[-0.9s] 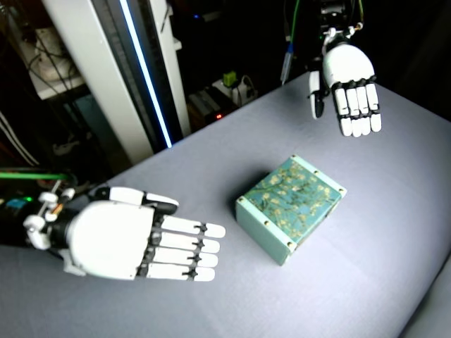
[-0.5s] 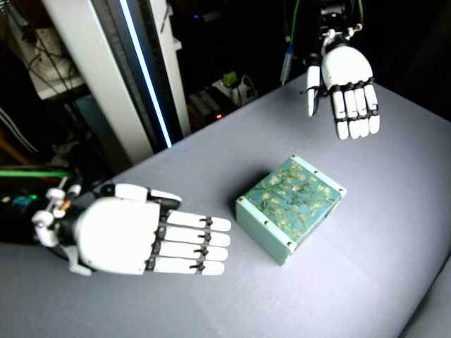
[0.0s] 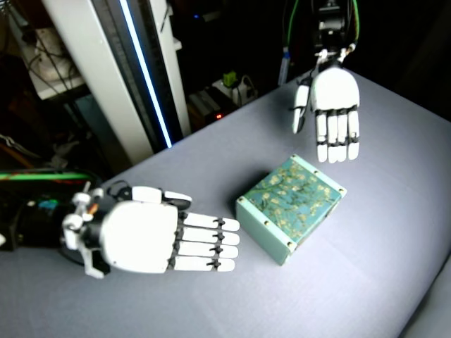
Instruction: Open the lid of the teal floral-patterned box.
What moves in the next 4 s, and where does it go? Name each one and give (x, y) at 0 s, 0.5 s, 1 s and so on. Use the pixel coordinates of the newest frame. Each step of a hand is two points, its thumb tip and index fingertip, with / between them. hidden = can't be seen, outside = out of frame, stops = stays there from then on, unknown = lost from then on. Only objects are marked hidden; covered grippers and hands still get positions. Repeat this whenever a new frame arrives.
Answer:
teal floral-patterned box: (290, 209) (290, 209) (290, 209) (294, 209) (299, 210) (302, 215) (305, 219) (310, 225) (311, 226)
left robot hand: (190, 201)/(238, 225) (196, 199)/(243, 225) (202, 198)/(248, 225) (206, 189)/(253, 222) (209, 179)/(256, 218) (216, 178)/(268, 219) (222, 176)/(280, 221) (235, 181)/(299, 228) (230, 156)/(296, 196)
right robot hand: (295, 132)/(323, 161) (290, 138)/(317, 167) (284, 144)/(312, 172) (285, 144)/(314, 172) (286, 143)/(319, 171) (290, 141)/(336, 170) (293, 138)/(352, 169) (310, 144)/(368, 171) (311, 120)/(366, 137)

